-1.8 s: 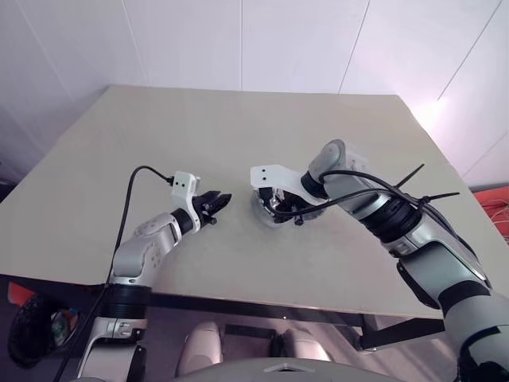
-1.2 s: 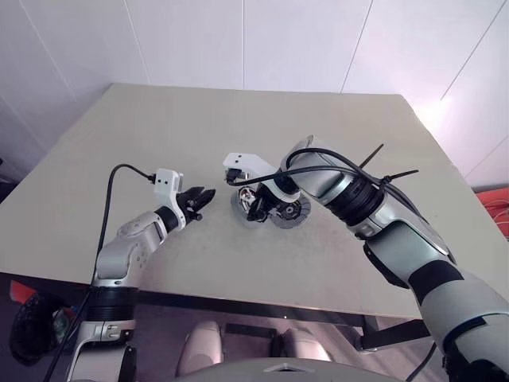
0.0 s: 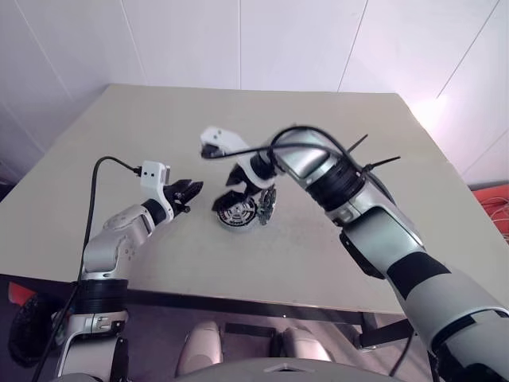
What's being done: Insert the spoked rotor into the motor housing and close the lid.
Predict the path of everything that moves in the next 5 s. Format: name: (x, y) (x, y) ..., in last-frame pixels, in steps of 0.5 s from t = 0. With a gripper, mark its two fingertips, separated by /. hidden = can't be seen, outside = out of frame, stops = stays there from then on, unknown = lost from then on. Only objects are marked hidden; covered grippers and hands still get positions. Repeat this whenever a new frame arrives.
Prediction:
round gray motor lid: (267, 204) (271, 204) (267, 203) (261, 203) (251, 207) (242, 210) (238, 213) (237, 213) (235, 213) (232, 215) (232, 218)
left gripper: (192, 180)/(204, 182) (203, 179)/(215, 182) (206, 180)/(217, 183) (201, 183)/(212, 185) (197, 181)/(208, 183) (194, 179)/(205, 181) (195, 179)/(206, 181) (198, 177)/(209, 180) (198, 178)/(209, 181) (198, 184)/(209, 186) (199, 186)/(210, 188)
right gripper: (227, 185)/(212, 209) (279, 120)/(266, 146) (311, 180)/(307, 185) (268, 198)/(264, 204) (250, 198)/(246, 203) (231, 198)/(228, 202) (229, 198)/(225, 202) (240, 198)/(236, 202) (242, 199)/(238, 203) (239, 194)/(233, 202) (244, 189)/(234, 208)

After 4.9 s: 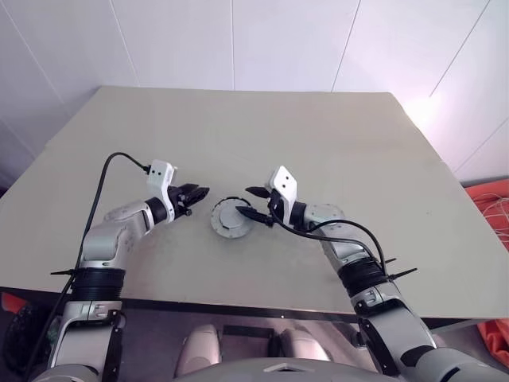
left gripper: (199, 185)/(210, 188) (197, 189)/(209, 191) (195, 192)/(206, 195) (195, 192)/(206, 195) (195, 190)/(206, 193) (195, 189)/(206, 192) (195, 189)/(206, 192) (195, 189)/(206, 191) (195, 188)/(206, 190) (195, 187)/(206, 190) (210, 188)/(219, 190)
right gripper: (245, 189)/(235, 207) (239, 188)/(227, 212) (235, 189)/(221, 218) (235, 194)/(221, 222) (235, 197)/(222, 223) (233, 199)/(221, 223) (234, 196)/(222, 218) (235, 195)/(224, 218) (235, 194)/(225, 218) (238, 196)/(229, 219) (239, 196)/(229, 220)

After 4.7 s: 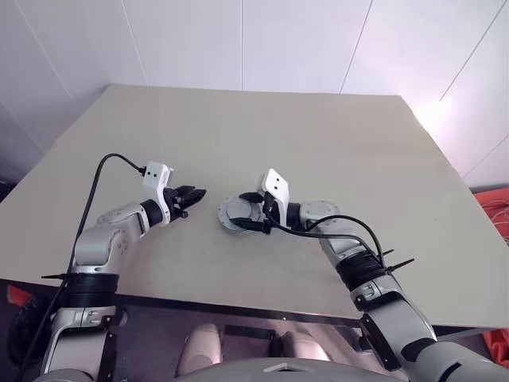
left gripper: (196, 187)/(207, 189) (217, 189)/(225, 191) (233, 193)/(238, 194) (226, 201)/(232, 202) (225, 201)/(231, 203) (225, 202)/(230, 205) (224, 204)/(228, 207) (223, 193)/(229, 195) (219, 165)/(224, 165) (195, 150)/(199, 149) (201, 156)/(206, 156)

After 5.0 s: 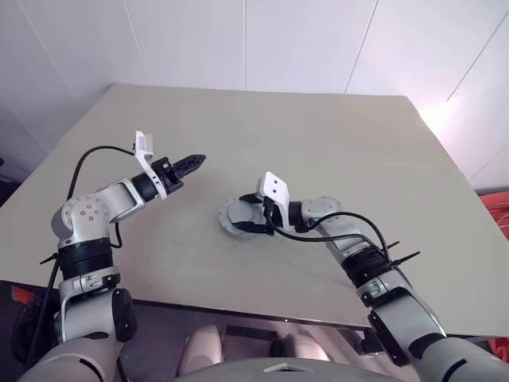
left gripper: (201, 156)/(206, 156) (204, 162)/(209, 162) (204, 164)/(209, 164) (204, 164)/(208, 164) (204, 164)/(208, 164) (204, 164)/(208, 164) (204, 164)/(208, 164) (211, 169)/(216, 169) (228, 182)/(233, 182) (243, 199)/(248, 200) (244, 202)/(248, 203)
right gripper: (239, 198)/(231, 224) (245, 200)/(237, 225) (246, 196)/(237, 220) (246, 194)/(237, 218) stops

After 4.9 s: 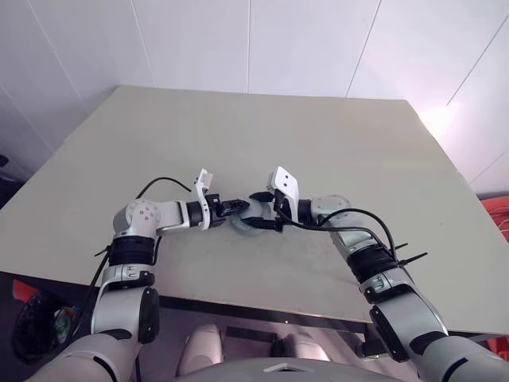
round gray motor housing: (250, 217) (249, 217) (250, 216) (248, 216) (246, 216) (242, 213) (242, 209) (240, 201) (239, 177) (239, 153) (235, 156)
round gray motor lid: (250, 213) (249, 213) (250, 213) (248, 213) (246, 212) (242, 208) (242, 205) (240, 197) (239, 172) (239, 147) (235, 150)
left gripper: (245, 202)/(250, 204) (239, 200)/(244, 201) (238, 200)/(243, 201) (236, 200)/(241, 201) (233, 199)/(238, 200) (226, 197)/(231, 199) (221, 195)/(227, 196) (219, 189)/(224, 191) (212, 173)/(214, 177) (206, 159)/(204, 166) (209, 147)/(208, 167)
right gripper: (249, 196)/(241, 220) (257, 191)/(247, 212) (280, 205)/(277, 207) (261, 210)/(267, 212) (247, 203)/(263, 216) (233, 204)/(249, 219) (236, 204)/(248, 215) (236, 193)/(246, 206) (236, 167)/(244, 183) (238, 143)/(244, 161) (235, 146)/(242, 164)

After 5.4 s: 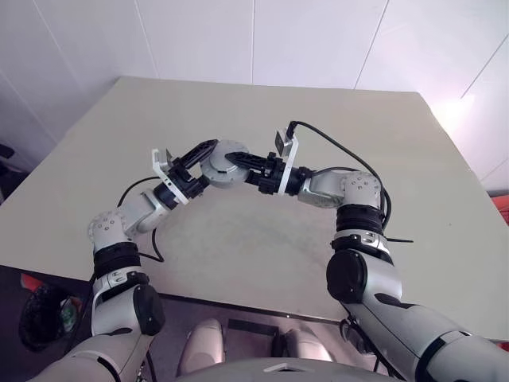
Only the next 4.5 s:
round gray motor housing: (225, 166) (227, 167) (228, 165) (222, 168) (194, 177) (170, 186) (166, 188) stops
round gray motor lid: (225, 160) (227, 161) (228, 159) (222, 162) (194, 172) (170, 181) (166, 183) stops
left gripper: (218, 140)/(217, 170) (227, 145)/(223, 171) (226, 151)/(223, 168) (220, 153)/(217, 171) (192, 163)/(191, 180) (169, 174)/(170, 189) (165, 169)/(166, 191) (144, 168)/(150, 184) (125, 172)/(148, 160) (192, 161)/(216, 169)
right gripper: (225, 155)/(235, 175) (226, 158)/(236, 177) (228, 152)/(237, 172) (235, 143)/(243, 165) (251, 143)/(258, 160) (262, 143)/(270, 158) (263, 143)/(270, 157) (261, 145)/(269, 158) (270, 153)/(272, 161) (309, 174)/(298, 188)

